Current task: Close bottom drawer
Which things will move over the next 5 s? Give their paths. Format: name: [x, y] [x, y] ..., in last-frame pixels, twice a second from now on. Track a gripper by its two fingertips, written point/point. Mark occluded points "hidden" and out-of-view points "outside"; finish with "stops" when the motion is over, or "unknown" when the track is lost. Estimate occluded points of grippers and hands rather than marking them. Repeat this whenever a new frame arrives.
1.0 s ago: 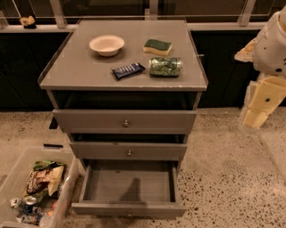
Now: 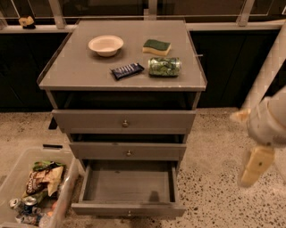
robot gripper with yellow fingers: [231, 117]/[241, 185] [228, 160]/[235, 217] [224, 189]/[230, 226] [219, 200]/[223, 226] [217, 199]/[220, 226] [215, 191]/[217, 226] [214, 183]/[214, 226] [215, 186]/[215, 226] [217, 199]/[216, 226] [213, 210]/[213, 226] [209, 221]/[209, 226]

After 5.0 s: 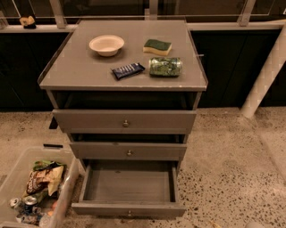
gray drawer with metal knob: [129, 188] [129, 188] [129, 188] [129, 188] [129, 188] [129, 187] [129, 185] [130, 183] [130, 179] [131, 167] [132, 162]
robot gripper with yellow fingers: [209, 221]/[209, 226] [204, 220]/[205, 226] [192, 222]/[197, 226] [187, 226]/[193, 226] [183, 225]/[190, 226] [179, 219]/[188, 226] [179, 213]/[188, 226] [178, 207]/[188, 226] [176, 200]/[187, 226] [174, 186]/[185, 219] [172, 179]/[183, 212]

